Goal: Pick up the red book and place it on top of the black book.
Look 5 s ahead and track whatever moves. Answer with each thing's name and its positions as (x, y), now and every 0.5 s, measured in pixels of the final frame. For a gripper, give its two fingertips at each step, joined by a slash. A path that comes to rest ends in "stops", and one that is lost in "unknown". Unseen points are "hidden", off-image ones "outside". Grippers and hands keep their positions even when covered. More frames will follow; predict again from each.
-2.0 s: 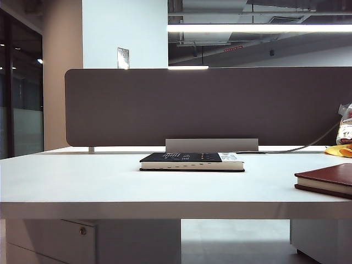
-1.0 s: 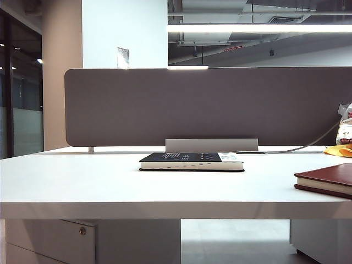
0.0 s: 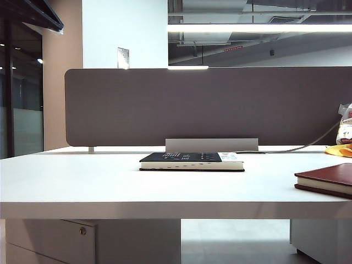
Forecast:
robot's left gripper: (59, 27)/(60, 27) (81, 32)/(81, 32) (97, 40)/(98, 39) (101, 46)/(102, 46) (102, 49)/(103, 48) (101, 51)/(101, 51) (100, 52)/(100, 52) (96, 57)/(96, 56) stops
robot's right gripper: outside outside outside outside outside outside outside (248, 9)/outside outside outside outside

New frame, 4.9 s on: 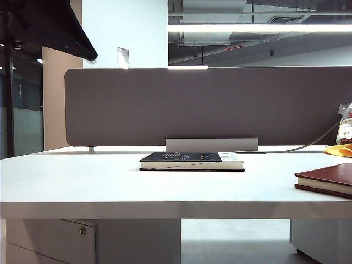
red book: (338, 180) (337, 180) (335, 180) (332, 180) (324, 176) (312, 168) (296, 146) (276, 123) (261, 109) (252, 103) (233, 97)
robot's left gripper: (95, 58)/(95, 58) (95, 58)/(95, 58) (92, 61)/(93, 61) (92, 62)/(92, 61) (92, 62)/(92, 61) (92, 62)/(92, 61) (91, 63)/(91, 62) (90, 64)/(90, 63) (88, 65)/(89, 65) (91, 63)/(91, 62) (118, 75)/(118, 75)
robot's right gripper: outside outside outside outside outside (350, 163)/outside (333, 140)/(335, 147) (305, 111)/(306, 118) (289, 91)/(290, 98) (279, 86)/(280, 92) (260, 80)/(261, 86)

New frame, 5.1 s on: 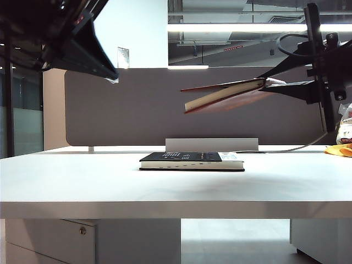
red book: (230, 96) (221, 109) (208, 106) (209, 114) (202, 119) (193, 131) (195, 132) (199, 133) (199, 139) (195, 140) (190, 140)
robot's left gripper: (116, 77)/(117, 77) (105, 81)/(107, 77) (112, 91)/(115, 88) (122, 92)/(124, 88) stops
robot's right gripper: (259, 80)/(260, 86) (250, 93)/(251, 99) (237, 89)/(238, 95) (233, 97)/(234, 102) (223, 101)/(224, 106) (210, 116)/(211, 121) (214, 122)/(215, 127) (210, 114)/(212, 120) (211, 127)/(213, 131) (199, 127)/(200, 131) (198, 125)/(201, 135)

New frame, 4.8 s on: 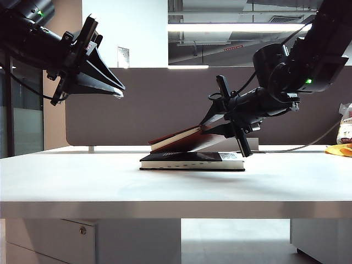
red book: (189, 140) (193, 141) (196, 141) (197, 141) (199, 143) (201, 146) (200, 143) (196, 143) (195, 144) (195, 143) (199, 142)
robot's right gripper: (199, 128)/(200, 131) (201, 127)/(205, 139) (203, 129)/(207, 140) (208, 129)/(209, 135) (211, 124)/(216, 140) (224, 132)/(230, 148) (218, 130)/(224, 146) (213, 126)/(215, 132) (214, 138)/(217, 144) (216, 131)/(219, 136) (222, 130)/(226, 134)

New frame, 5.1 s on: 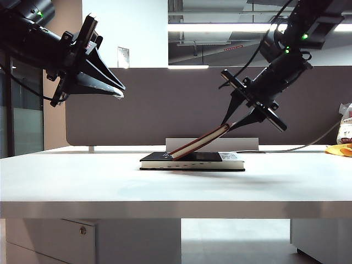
red book: (200, 142) (204, 145) (209, 152) stops
robot's left gripper: (122, 94)/(124, 90) (122, 94)/(124, 90) (122, 94)/(124, 90) (122, 95)/(124, 91) (130, 97)/(131, 96) (130, 98)/(131, 97) (129, 99)/(130, 98) (130, 99)/(131, 97) (131, 97)/(131, 96) (129, 101)/(131, 99) (151, 106)/(151, 106)
robot's right gripper: (223, 127)/(227, 131) (221, 126)/(233, 137) (230, 134)/(244, 144) (235, 134)/(245, 141) (251, 143)/(251, 143) (241, 158)/(241, 158) (246, 167)/(246, 168) (220, 156)/(220, 157) (196, 153)/(196, 154) (196, 151)/(196, 151) (218, 155)/(218, 155)

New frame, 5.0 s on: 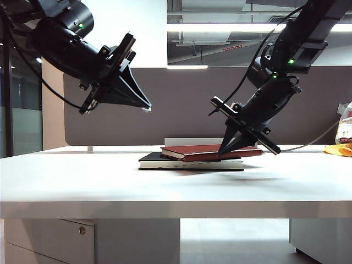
robot's left gripper: (150, 107)/(150, 107) (164, 120)/(164, 119) (187, 127)/(187, 127) (185, 146)/(186, 146) (191, 148)/(191, 148) (191, 152)/(191, 152) (195, 163)/(195, 163) (194, 155)/(194, 155) (179, 161)/(179, 161) (170, 159)/(170, 159) (171, 137)/(171, 137)
robot's right gripper: (217, 155)/(218, 155) (221, 154)/(221, 154) (234, 157)/(234, 158) (235, 156)/(235, 157) (231, 154)/(231, 155) (231, 154)/(231, 154) (230, 154)/(231, 154) (229, 154)/(230, 154) (229, 153)/(230, 154) (235, 152)/(236, 152) (261, 145)/(261, 145)

